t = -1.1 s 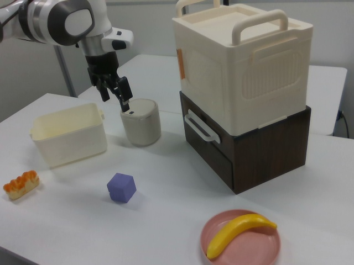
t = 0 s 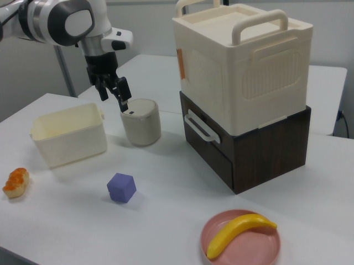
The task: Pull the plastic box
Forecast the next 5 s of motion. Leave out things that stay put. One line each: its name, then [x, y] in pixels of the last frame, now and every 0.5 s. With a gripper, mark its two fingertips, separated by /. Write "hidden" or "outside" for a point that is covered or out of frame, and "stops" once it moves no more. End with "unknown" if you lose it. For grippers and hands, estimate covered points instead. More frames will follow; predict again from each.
gripper: [125, 110]/[107, 100] [125, 110]/[107, 100] [125, 110]/[107, 100] [125, 110]/[107, 100] [123, 110]/[104, 101] [113, 107]/[88, 102] [85, 112]/[58, 119] [85, 121]/[61, 131] [86, 118]/[63, 128] [85, 125]/[63, 136] [84, 132]/[62, 143]

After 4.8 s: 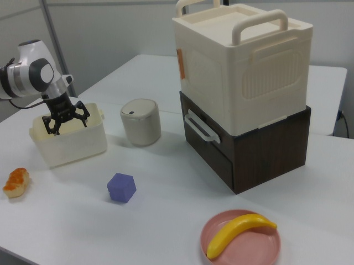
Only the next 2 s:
cream plastic box: [70, 135] [73, 141] [76, 147] [77, 150] [77, 150]
gripper: [86, 129]/[63, 140] [82, 138]/[58, 148] [98, 141]/[74, 152] [109, 142]/[85, 152] [91, 119]/[67, 126]

